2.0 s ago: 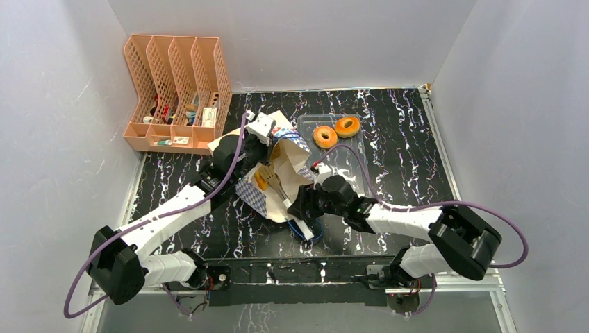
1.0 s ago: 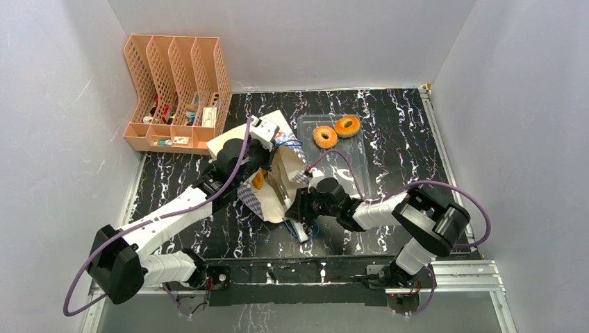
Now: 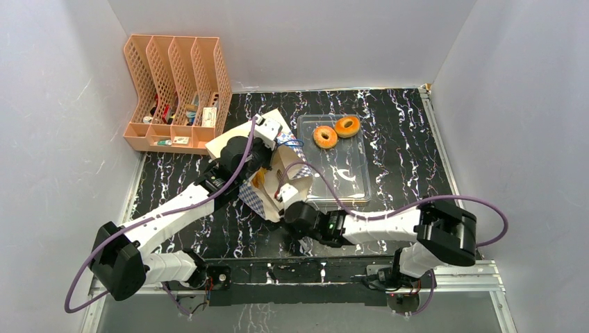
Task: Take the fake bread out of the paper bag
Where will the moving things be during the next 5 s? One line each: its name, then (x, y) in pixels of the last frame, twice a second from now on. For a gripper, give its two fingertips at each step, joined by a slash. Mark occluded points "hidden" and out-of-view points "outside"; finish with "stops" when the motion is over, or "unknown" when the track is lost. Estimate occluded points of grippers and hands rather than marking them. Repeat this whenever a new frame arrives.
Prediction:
robot's right gripper: (286, 226)/(287, 225) (294, 233)/(294, 232) (284, 225)/(284, 224) (278, 218)/(286, 208) (274, 213)/(288, 199) (277, 208)/(292, 195) (274, 214)/(290, 200) (275, 213)/(286, 204) (277, 211)/(282, 207) (283, 211)/(288, 207) (290, 214)/(296, 210)

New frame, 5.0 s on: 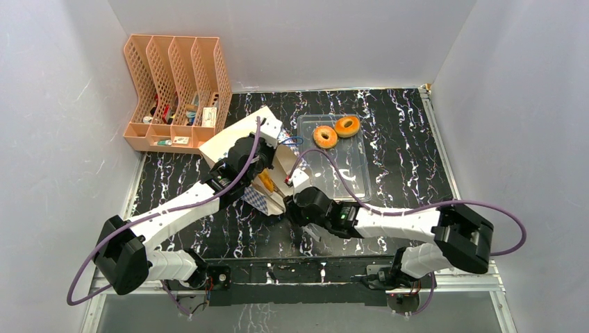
checkered paper bag: (256, 160) (252, 160) (248, 159) (243, 160) (238, 160) (235, 161) (235, 164) (239, 167) stops
long bread roll: (260, 175) (275, 177) (281, 178) (288, 173) (299, 160) (314, 145) (317, 140) (320, 134) (312, 134) (309, 137) (310, 140)
metal tongs: (292, 210) (304, 213) (311, 216) (321, 215) (334, 208) (345, 200) (339, 192) (336, 180) (327, 174) (322, 178) (321, 186)
robot's left gripper: (274, 142)/(274, 142) (268, 141)/(268, 141) (264, 140)/(264, 140) (261, 134)/(261, 134) (255, 132)/(255, 132) (251, 129)/(251, 129) (249, 130)/(249, 130) (244, 132)/(244, 132) (240, 135)/(240, 135) stops
robot's right gripper: (287, 213)/(292, 209) (302, 215)/(309, 211) (311, 218)/(317, 214) (311, 226)/(317, 221) (320, 218)/(327, 213) (333, 211)/(340, 207) (344, 200)/(352, 198) (332, 191)/(340, 189) (325, 174)/(332, 173) (319, 176)/(327, 175) (319, 188)/(326, 188)

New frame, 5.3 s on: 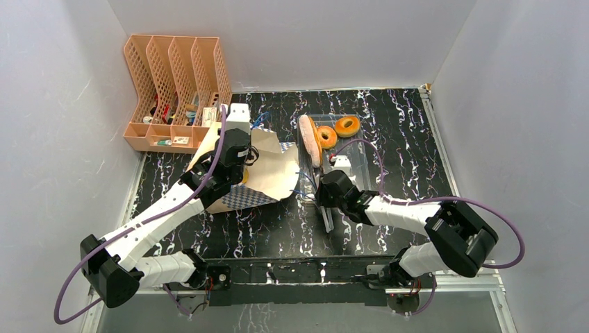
metal tongs: (321, 190) (321, 194) (323, 196) (324, 196) (327, 198) (331, 201) (335, 205) (324, 221) (302, 228) (290, 218) (283, 209)
robot's left gripper: (241, 136)/(241, 136) (243, 138)/(243, 138) (249, 146)/(249, 146) (259, 156)/(259, 156) (258, 161)/(258, 161) (260, 162)/(260, 162) (260, 159)/(260, 159) (262, 154)/(262, 154) (260, 153)/(260, 153) (259, 159)/(259, 159) (257, 164)/(257, 164)
robot's right gripper: (318, 194)/(325, 194) (318, 196)/(329, 196) (319, 196)/(330, 195) (321, 196)/(332, 196) (325, 196)/(334, 196) (336, 199)/(342, 199) (332, 206)/(338, 205) (314, 231)/(318, 228) (291, 232)/(296, 229) (282, 216)/(287, 213) (274, 217)/(282, 213)

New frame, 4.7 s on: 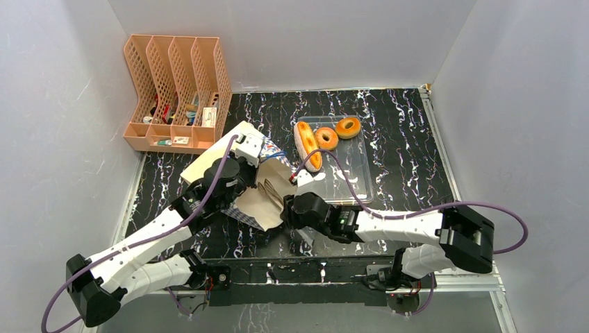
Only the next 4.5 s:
metal tongs: (286, 212) (281, 208) (275, 204) (273, 205) (271, 207) (267, 205) (260, 203) (258, 202) (264, 204) (270, 205)
robot's right gripper: (282, 215)/(287, 213) (274, 217)/(282, 212) (269, 206)/(276, 206) (268, 212)/(275, 213) (268, 211)/(273, 214) (263, 210)/(268, 214) (256, 205)/(261, 209) (253, 206)/(255, 207) (259, 208)/(260, 209) (273, 210)/(274, 211)

